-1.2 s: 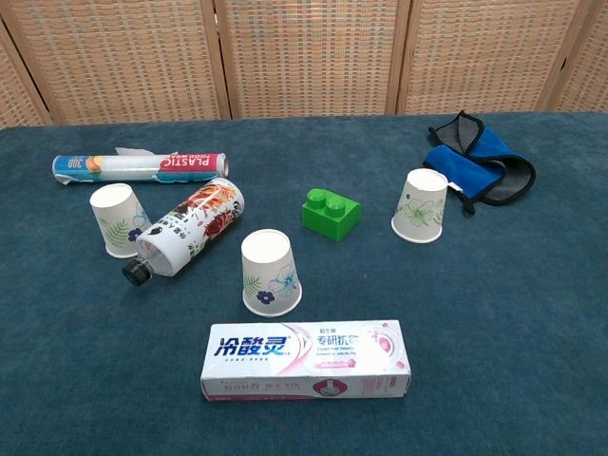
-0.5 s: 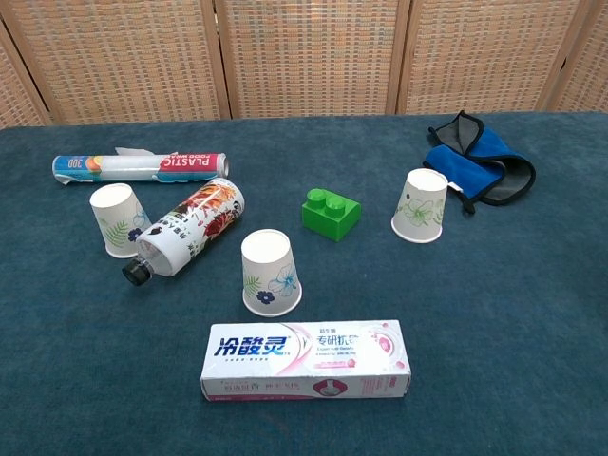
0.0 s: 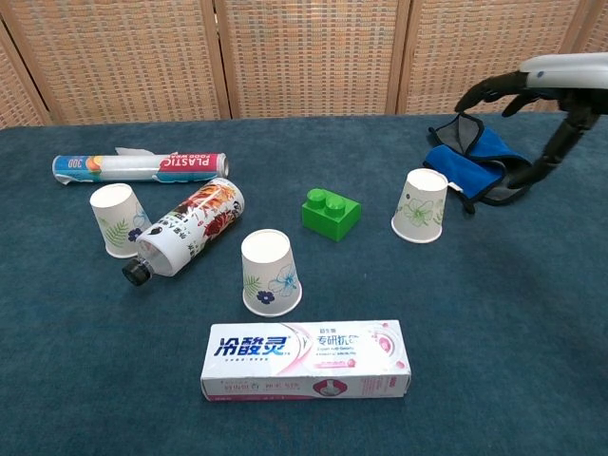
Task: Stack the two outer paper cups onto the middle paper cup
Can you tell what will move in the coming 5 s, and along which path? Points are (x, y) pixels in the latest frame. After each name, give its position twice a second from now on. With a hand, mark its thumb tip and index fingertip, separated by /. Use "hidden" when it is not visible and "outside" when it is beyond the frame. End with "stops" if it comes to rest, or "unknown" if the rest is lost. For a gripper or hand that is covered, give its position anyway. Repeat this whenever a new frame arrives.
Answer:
white floral paper cup: (420, 206) (420, 207) (409, 200) (363, 181) (294, 194) (265, 213) (264, 230) (270, 270) stops
right robot hand: (508, 185)/(456, 110) (445, 200)/(415, 156) (416, 202)/(397, 166) (375, 181)/(349, 142) (308, 194)/(272, 150) (278, 216)/(239, 173) (283, 221)/(233, 169) (354, 200)/(277, 98) (581, 138)/(509, 16) outside outside
left robot hand: outside outside outside outside outside outside outside outside outside (52, 221)/(108, 137) (101, 224)/(131, 175)

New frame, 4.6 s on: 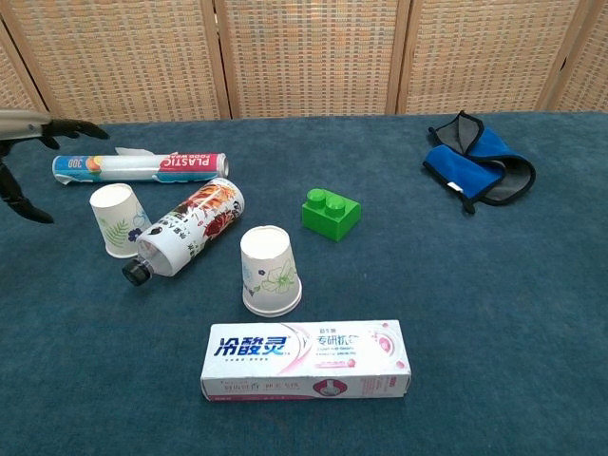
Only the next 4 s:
white floral paper cup: (122, 221) (124, 219) (122, 193) (213, 171) (275, 203) (257, 198) (259, 221) (269, 265) (269, 265)
left robot hand: (52, 221)/(108, 137) (113, 225)/(137, 184) (126, 195)/(136, 166) (212, 173)/(230, 138) (278, 212)/(299, 175) (259, 206)/(278, 173) (261, 230)/(286, 196) (235, 238)/(316, 133) outside

